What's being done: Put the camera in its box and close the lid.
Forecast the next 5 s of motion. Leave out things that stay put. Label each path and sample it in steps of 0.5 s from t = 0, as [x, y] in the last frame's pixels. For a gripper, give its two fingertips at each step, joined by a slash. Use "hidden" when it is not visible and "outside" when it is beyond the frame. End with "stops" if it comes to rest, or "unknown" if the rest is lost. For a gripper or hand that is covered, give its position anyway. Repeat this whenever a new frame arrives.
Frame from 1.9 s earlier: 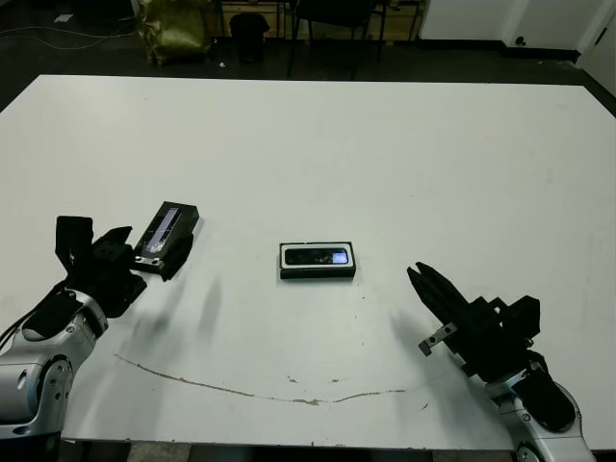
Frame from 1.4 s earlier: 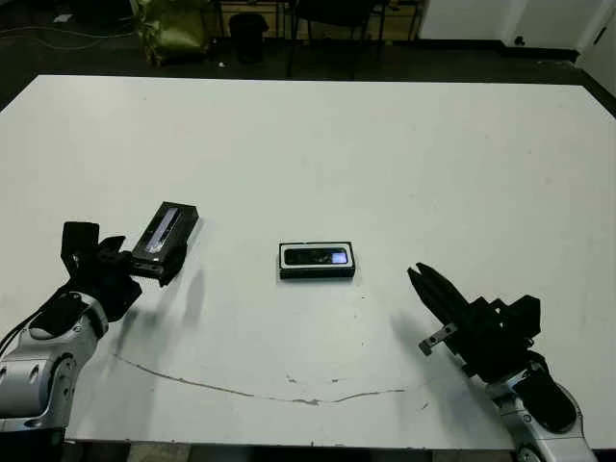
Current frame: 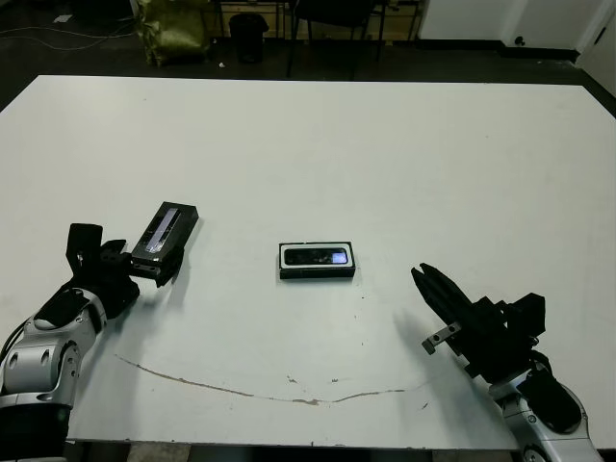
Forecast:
black box lid: [165, 237] [165, 237] [165, 237] [167, 237] [179, 213] [190, 189] [214, 181] [257, 196] [300, 212] [330, 229] [329, 238]
left gripper: [126, 241]/[184, 247] [133, 239]/[189, 251] [141, 236]/[192, 248] [146, 240]/[187, 252] [157, 216]/[194, 234] [167, 193]/[202, 215] [191, 182]/[220, 209] [235, 191]/[255, 222] [280, 200]/[291, 234] [309, 211]/[314, 249] [309, 218]/[308, 257]

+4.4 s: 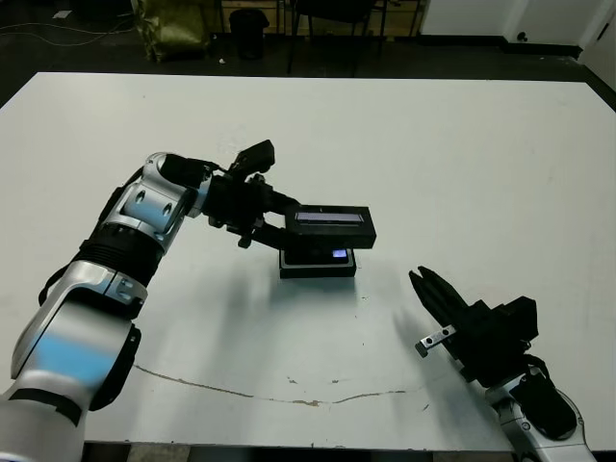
black box lid: [330, 227] [330, 238] [325, 239] [323, 245] [322, 248] [323, 248] [323, 251] [322, 255] [319, 255] [314, 255] [313, 256]
left gripper: [309, 210]/[315, 247] [310, 218]/[309, 257] [306, 218]/[306, 258] [302, 224]/[302, 263] [301, 227]/[300, 265] [302, 228]/[301, 267] [303, 232]/[302, 270] [302, 236]/[301, 274] [299, 235]/[299, 274] [293, 237]/[296, 276] [290, 240]/[295, 278]

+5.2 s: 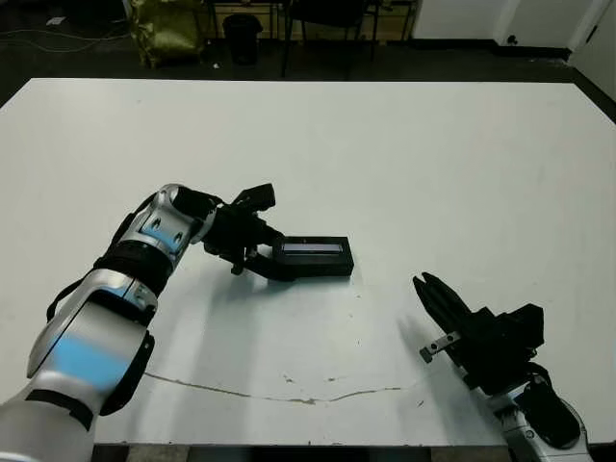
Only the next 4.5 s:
left gripper: [290, 240]/[295, 278] [281, 233]/[282, 283] [233, 225]/[234, 281] [237, 207]/[248, 235] [250, 195]/[267, 200] [295, 211]/[305, 212] [313, 230]/[320, 230] [310, 242]/[316, 243] [301, 244]/[308, 245] [235, 150]/[243, 150]

